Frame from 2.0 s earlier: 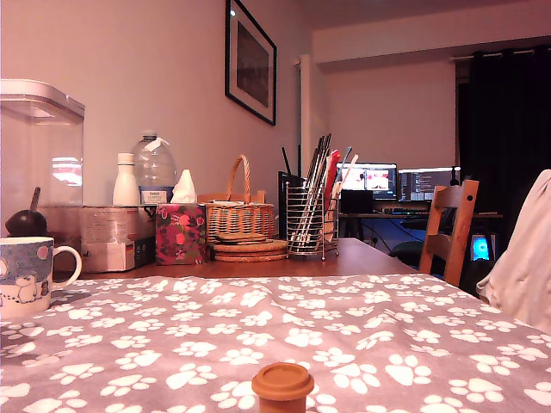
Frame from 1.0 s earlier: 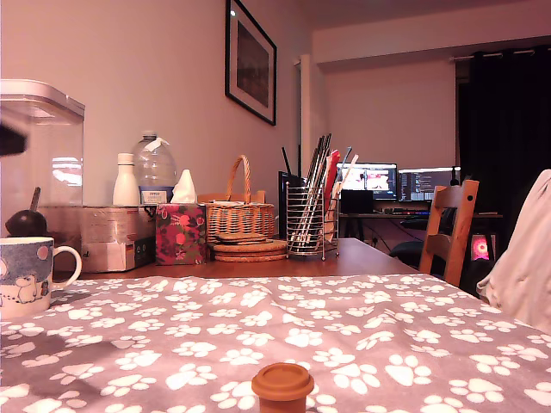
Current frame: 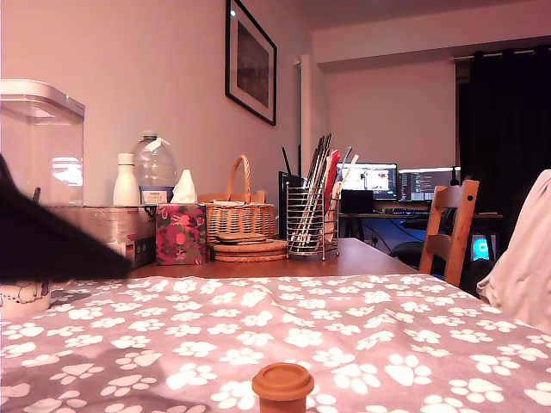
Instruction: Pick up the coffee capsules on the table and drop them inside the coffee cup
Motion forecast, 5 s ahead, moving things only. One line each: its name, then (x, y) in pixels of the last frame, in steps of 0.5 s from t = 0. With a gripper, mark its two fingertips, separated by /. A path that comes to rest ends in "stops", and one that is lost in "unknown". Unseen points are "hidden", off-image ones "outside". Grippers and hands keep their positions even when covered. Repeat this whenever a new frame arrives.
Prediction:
orange coffee capsule: (282, 400) (282, 400) (282, 400) (282, 400) (282, 400) (272, 363) (254, 301) (236, 240) (167, 191) (81, 168) hidden
gripper: (118, 257)/(118, 257) (155, 267)/(168, 265) (182, 302)/(206, 311) (255, 338)/(298, 358) (283, 392)/outside (298, 411)/outside (317, 381)/(342, 392) (276, 255)/(296, 253) (180, 198)/(195, 196) (94, 178)/(109, 176) outside/(14, 158)

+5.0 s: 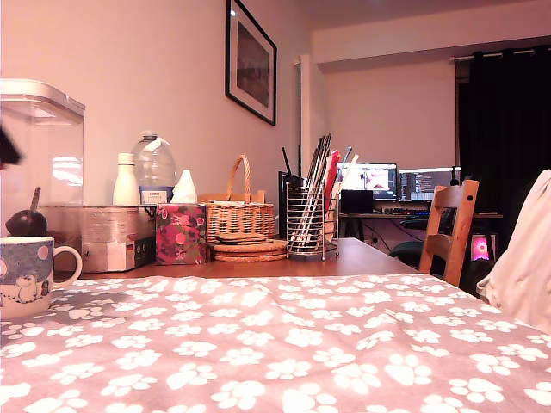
gripper: outside/(14, 158) outside outside outside/(5, 188) (10, 199)/(31, 195) (2, 239)/(24, 234) outside/(22, 243) outside/(28, 239) (0, 220)/(36, 213) (20, 107)/(21, 107) (27, 83)/(27, 83)

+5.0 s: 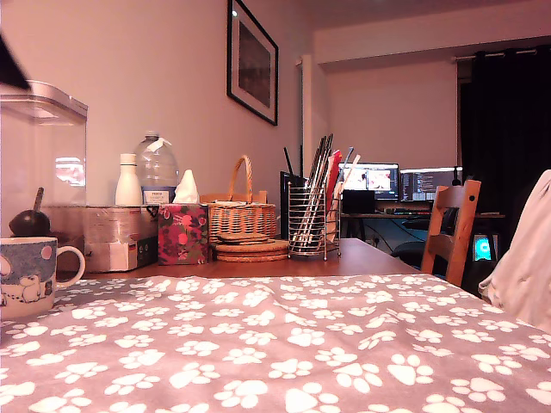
dark brown coffee capsule: hidden (341, 323) (338, 314) (335, 305) stops
gripper: (27, 83)/(27, 83) (44, 170)/(44, 170) (46, 173)/(46, 173) (68, 147)/(69, 147) (108, 116)/(108, 116) (147, 131)/(147, 131) (158, 176)/(158, 176) (155, 187)/(163, 181) (155, 193)/(182, 181) (181, 245)/(211, 243) (199, 271)/(232, 271)

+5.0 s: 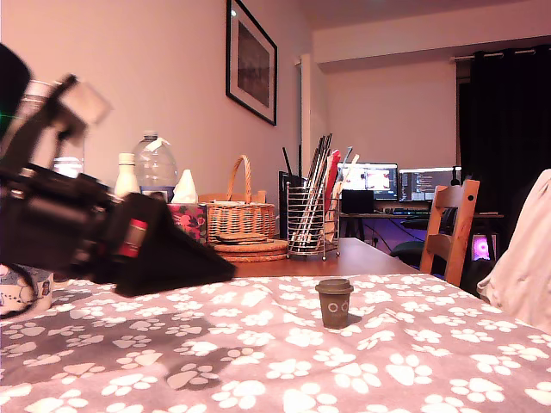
dark brown coffee capsule: (335, 303) (335, 303) (335, 303) (335, 303) (335, 303) (335, 303) (334, 303) (330, 302) (328, 289) (312, 248) (253, 221)
gripper: (199, 271)/(232, 271) (247, 272)/(282, 273) (280, 299)/(317, 303) (297, 298)/(336, 301) (310, 283)/(349, 284) (316, 309)/(356, 312) (333, 315)/(374, 318) (340, 321)/(359, 323) (341, 305)/(357, 305) (323, 269)/(338, 268) (265, 210)/(279, 206)

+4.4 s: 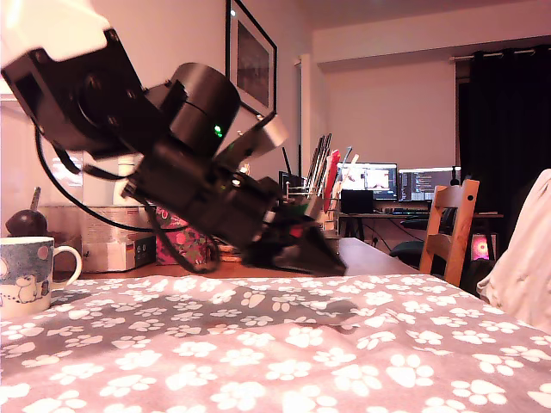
dark brown coffee capsule: (324, 253) (265, 227) (206, 200) (147, 174) (89, 178) (30, 181) (5, 181) (7, 191) (3, 212) hidden hidden
gripper: (331, 272)/(346, 271) (279, 214)/(292, 210) (226, 199)/(239, 196) (153, 196)/(167, 193) (49, 200)/(66, 198) outside/(3, 202) outside/(4, 201) (2, 214)/(21, 211) outside/(18, 227) outside/(29, 227) (12, 224)/(24, 221)

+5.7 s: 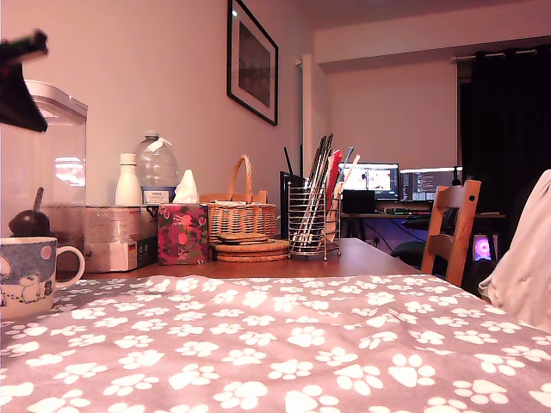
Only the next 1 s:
gripper: (41, 130)/(41, 130) (5, 176)/(5, 176) outside

